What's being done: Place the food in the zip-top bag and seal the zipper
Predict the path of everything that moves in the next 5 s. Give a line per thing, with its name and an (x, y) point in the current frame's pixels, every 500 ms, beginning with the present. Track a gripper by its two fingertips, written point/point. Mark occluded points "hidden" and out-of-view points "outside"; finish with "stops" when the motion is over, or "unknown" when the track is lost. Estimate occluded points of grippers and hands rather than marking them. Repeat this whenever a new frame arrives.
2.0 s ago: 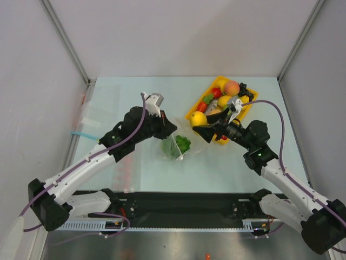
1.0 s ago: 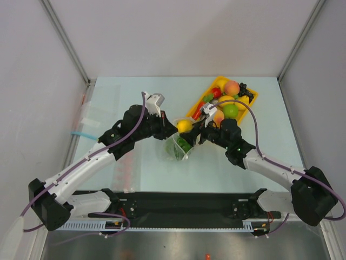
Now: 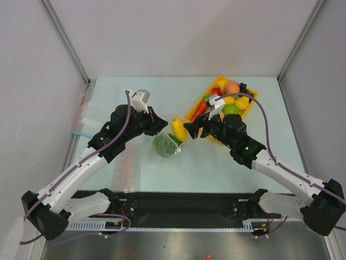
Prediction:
clear zip-top bag: (170, 138) (170, 136) (169, 135) (177, 129) (176, 134) (174, 134) (172, 135) (172, 134) stops
green lettuce: (166, 145) (166, 144) (164, 143) (179, 139) (176, 146) (174, 145) (172, 145) (172, 145) stops
yellow mango: (180, 129) (179, 128) (176, 128) (172, 119) (166, 128) stops
robot's left gripper: (167, 122)/(167, 122) (164, 121)/(164, 121) (163, 121)/(163, 121) (170, 128)/(170, 128) (177, 135)/(177, 135) (171, 132)/(171, 132) (165, 130)/(165, 130) (161, 132)/(161, 132) stops
robot's right gripper: (184, 124)/(196, 118) (187, 125)/(196, 123) (190, 126)/(190, 126) (181, 109)/(181, 109) (179, 117)/(179, 117) (181, 122)/(193, 118) (182, 127)/(196, 122) (203, 108)/(221, 106) (209, 110)/(226, 113) (210, 113)/(225, 115) (212, 115)/(225, 118)

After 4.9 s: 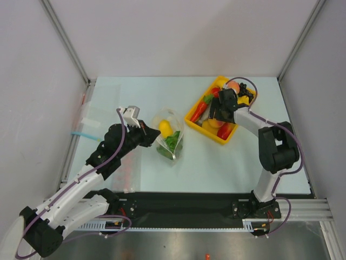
orange peach with leaf: (216, 120) (204, 115) (179, 123) (169, 118) (168, 127) stops
red-orange mango: (225, 131) (225, 131) hidden hidden (225, 131) hidden hidden (225, 131) (225, 131) (224, 130) (218, 127)
robot's right gripper: (211, 116)/(224, 118) (200, 114)/(214, 113) (174, 127)/(185, 117) (163, 121)/(176, 112) (160, 124)/(176, 113) (181, 127)/(198, 117) (200, 123)/(219, 118) (214, 114)/(233, 116) (210, 118)/(228, 122) (217, 122)/(232, 129) (214, 125)/(227, 132)

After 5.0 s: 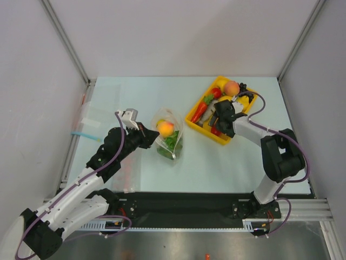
clear zip-top bag: (169, 134) (169, 134) (169, 134) (170, 135) (171, 135) (171, 136) (171, 137) (171, 139) (172, 140) stops
yellow mango: (164, 128) (164, 128) (164, 128) (165, 128) (166, 128) (167, 128) (168, 128) (170, 129) stops
orange peach with leaf: (166, 129) (166, 129) (167, 129) (167, 129) (169, 129) (169, 129) (170, 130) (172, 131) stops
red-orange mango: (218, 127) (219, 127) hidden hidden (169, 125) (171, 135) (173, 143) (173, 147) (174, 149) (178, 147) (180, 148)
robot's right gripper: (214, 125)/(227, 132) (216, 127)/(224, 132) (205, 118)/(216, 120) (190, 126)/(200, 121) (168, 132)/(176, 125) (163, 136)/(176, 126) (171, 131)/(179, 126) (165, 137)/(167, 135) (170, 137)/(179, 130) (182, 131)/(192, 126) (190, 135)/(200, 132)

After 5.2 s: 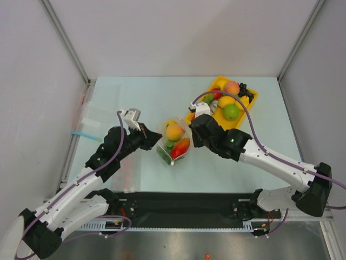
clear zip-top bag: (174, 141) (175, 139) (179, 148) (179, 149) (176, 148) (174, 147) (173, 146) (171, 146) (173, 151) (177, 158) (179, 163)
green lettuce: (170, 149) (173, 151) (180, 161) (181, 162) (176, 161) (172, 160) (172, 159) (173, 159) (178, 162) (183, 167) (184, 171)
yellow mango: (172, 129) (174, 127) (171, 143) (170, 147) (169, 142) (167, 139) (165, 140) (164, 143) (165, 150) (168, 156) (169, 159)
orange peach with leaf: (175, 132) (176, 130) (176, 141) (175, 144) (173, 142) (171, 140) (169, 140) (167, 142) (168, 149) hidden hidden
red-orange mango: (180, 148) (180, 146) (183, 152) (183, 153) (181, 153) (180, 151) (181, 148) (175, 147) (173, 151) (174, 158) (174, 162)
robot's left gripper: (161, 135)/(161, 135) (170, 132)/(170, 132) (178, 146)/(178, 146) (176, 142)/(177, 143) (168, 142)/(168, 142) (167, 139)/(167, 139) (166, 138)/(166, 138) (162, 138)/(164, 138) (143, 126)/(159, 130) (161, 128)/(170, 146) (178, 135)/(178, 160)
robot's right gripper: (194, 135)/(194, 135) (187, 128)/(187, 128) (181, 134)/(181, 134) (180, 133)/(180, 133) (168, 138)/(181, 131) (178, 157)/(193, 147) (178, 170)/(188, 163) (182, 161)/(182, 160) (188, 155)/(189, 154) (187, 162)/(187, 160) (186, 166)/(187, 164)

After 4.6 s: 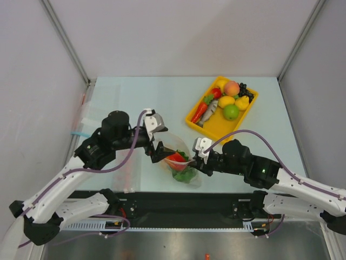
yellow mango: (169, 157) (169, 159) (167, 160) (169, 160) (170, 161) (169, 161) (169, 161) (168, 161) (166, 162) (165, 163) (166, 168)
robot's left gripper: (168, 130)/(175, 151) (182, 138)/(179, 163) (190, 150)/(184, 173) (188, 155)/(187, 162) (188, 157)/(188, 157) (183, 155)/(183, 155) (183, 155)/(183, 155) (185, 151)/(182, 171) (187, 156)/(185, 172) (188, 163)/(187, 168) (188, 163)/(188, 163)
robot's right gripper: (187, 163)/(188, 162) (186, 166)/(186, 165) (187, 168)/(187, 167) (189, 167)/(189, 166) (189, 167)/(190, 164) (191, 168)/(194, 160) (191, 161)/(191, 161) (188, 166)/(188, 166) (185, 168)/(185, 168) (184, 168)/(184, 168) (191, 163)/(191, 163)

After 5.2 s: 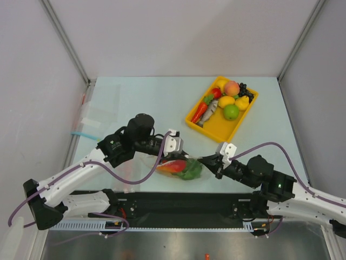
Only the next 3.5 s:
clear zip-top bag: (177, 167) (201, 159) (214, 154) (207, 144) (203, 137) (197, 129) (194, 131) (194, 131)
green lettuce: (189, 169) (214, 158) (227, 154) (218, 145) (212, 140) (204, 136) (201, 137) (201, 138)
yellow mango: (167, 170) (192, 173) (200, 165) (193, 154) (189, 151) (185, 148) (182, 149) (182, 149)
orange peach with leaf: (168, 168) (191, 167) (203, 161) (195, 149) (190, 142) (185, 133) (182, 134) (182, 134)
red-orange mango: (172, 166) (186, 155) (202, 150) (194, 139) (188, 130) (184, 117) (181, 119) (181, 119)
robot's left gripper: (188, 158)/(188, 158) (185, 149)/(185, 149) (186, 146)/(186, 146) (177, 132)/(177, 132) (169, 121)/(171, 122) (147, 107)/(165, 111) (135, 130)/(151, 125) (133, 130)/(145, 130)
robot's right gripper: (198, 158)/(198, 158) (234, 139)/(234, 139) (250, 142)/(250, 142) (240, 134)/(240, 134) (241, 126)/(244, 127) (230, 112)/(250, 119) (226, 118)/(245, 125) (230, 121)/(250, 127)

